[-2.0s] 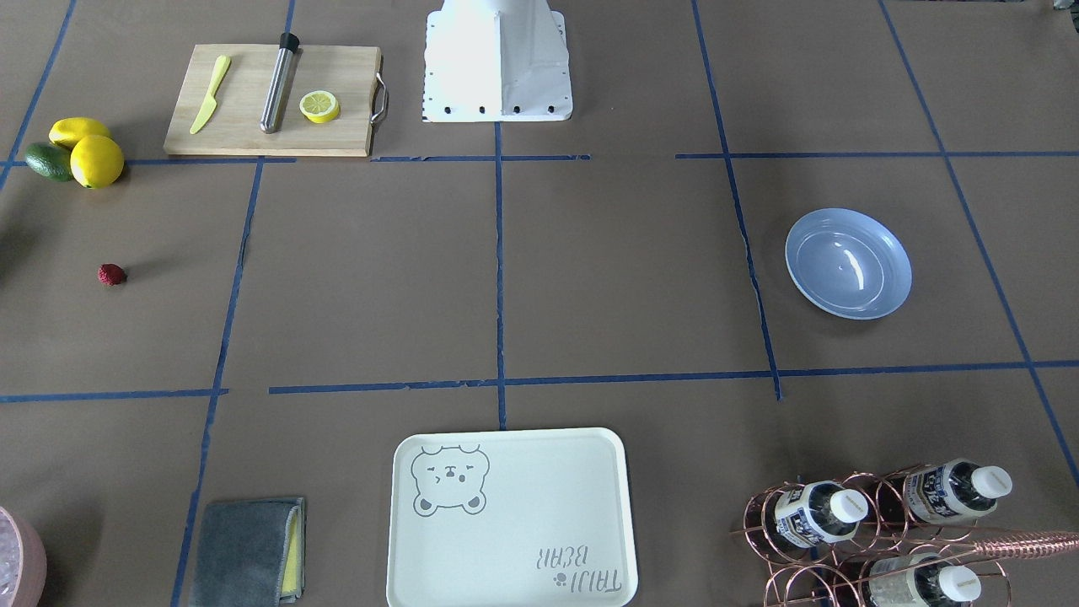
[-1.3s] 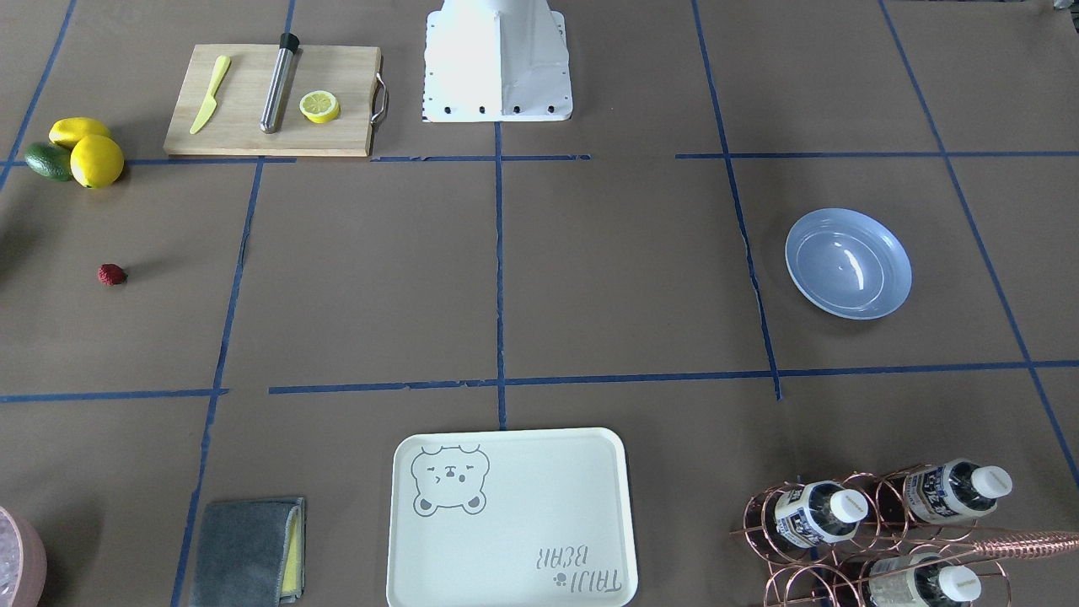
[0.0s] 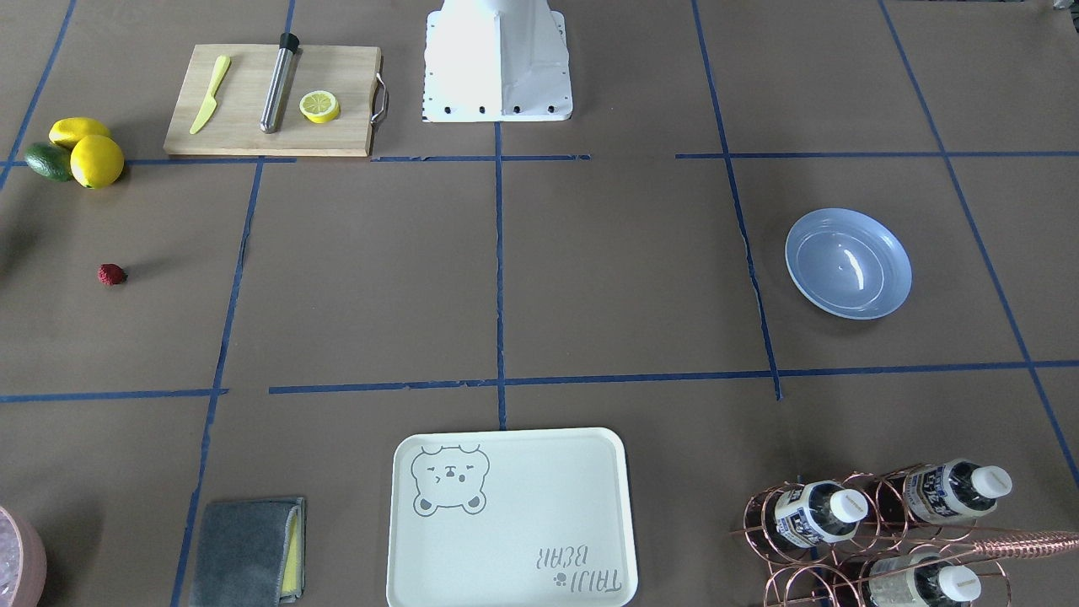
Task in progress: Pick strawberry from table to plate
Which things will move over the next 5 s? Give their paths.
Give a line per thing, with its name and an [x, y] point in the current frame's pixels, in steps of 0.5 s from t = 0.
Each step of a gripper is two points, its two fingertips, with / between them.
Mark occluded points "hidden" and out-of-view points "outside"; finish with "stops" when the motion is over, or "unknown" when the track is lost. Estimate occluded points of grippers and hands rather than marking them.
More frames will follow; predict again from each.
light blue plate: [848, 263] [848, 263] [848, 263] [848, 263] [815, 264] [721, 268] [627, 272] [551, 273] [523, 268] [496, 263] [496, 263]
robot's left gripper: outside/[1065, 234] [1022, 279]/[963, 244] [962, 275]/[929, 261] [925, 268]/[895, 255] [906, 267]/[886, 258] [871, 259]/[869, 258] [749, 272]/[747, 272] [598, 274]/[596, 274] [562, 268]/[559, 268] [581, 271]/[555, 265] [781, 298]/[717, 274]

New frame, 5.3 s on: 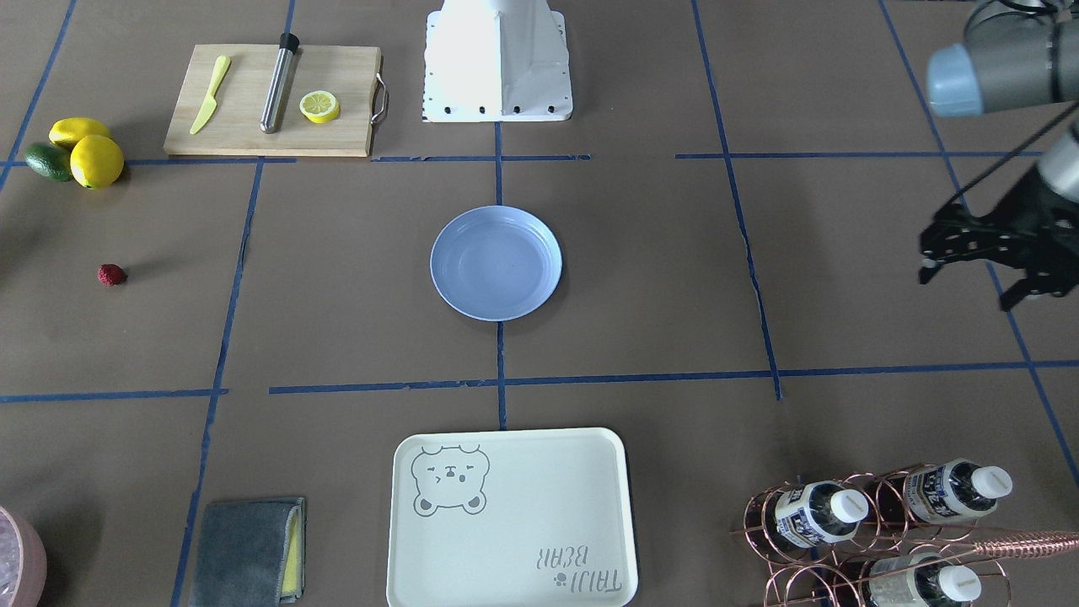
small red strawberry: [111, 273] [111, 273] [111, 273] [111, 273] [111, 273] [111, 273] [162, 279] [289, 273] [431, 265] [491, 262] [492, 263]
robot's left gripper: [1016, 299]/[942, 275] outside/[1071, 226] outside outside stops
robot's right gripper: outside [9, 265]/outside [93, 263]/[20, 280] [128, 274]/[64, 290] [139, 271]/[81, 285] [135, 273]/[108, 280] [193, 283]/[172, 289] [372, 285]/[350, 289] [489, 272]/[468, 274] [507, 270]/[484, 272] [520, 264]/[463, 270]

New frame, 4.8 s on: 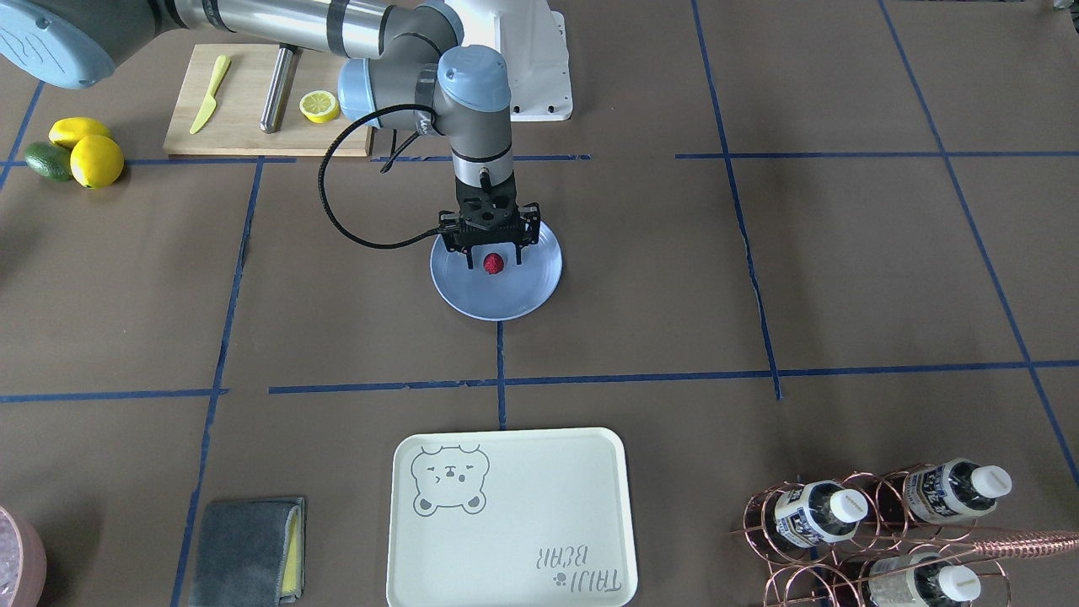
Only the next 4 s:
robot's right gripper: [519, 266]/[474, 270] [482, 283]/[419, 292] [238, 347]/[163, 368] outside outside outside stops

